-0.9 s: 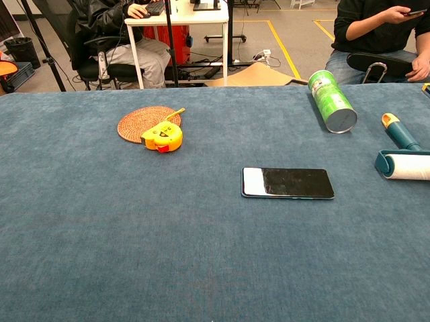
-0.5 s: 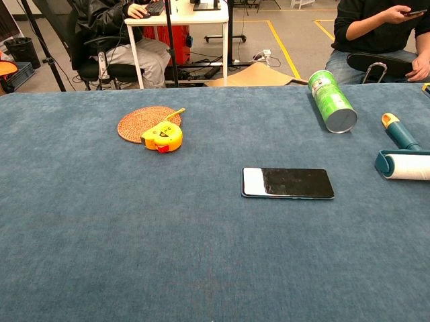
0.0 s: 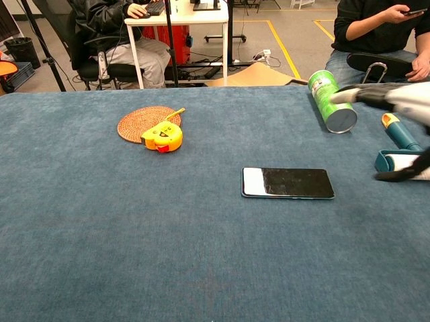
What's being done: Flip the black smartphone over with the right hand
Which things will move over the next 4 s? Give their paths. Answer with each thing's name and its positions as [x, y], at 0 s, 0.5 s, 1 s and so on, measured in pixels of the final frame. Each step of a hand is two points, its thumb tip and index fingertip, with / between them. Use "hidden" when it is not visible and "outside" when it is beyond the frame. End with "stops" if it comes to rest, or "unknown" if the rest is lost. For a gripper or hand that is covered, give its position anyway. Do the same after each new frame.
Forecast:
smartphone with black screen and light blue back: [287, 183] [287, 183] [287, 183] [287, 182] [285, 180] [280, 186] [278, 194] stops
five-fingered robot hand: [375, 177]/[331, 99] [290, 189]/[251, 143] [299, 198]/[259, 156] [303, 200]/[264, 165] [301, 194]/[265, 166] [297, 184]/[267, 172] [303, 164]/[277, 165] [312, 149]/[284, 124] [314, 147]/[282, 78]

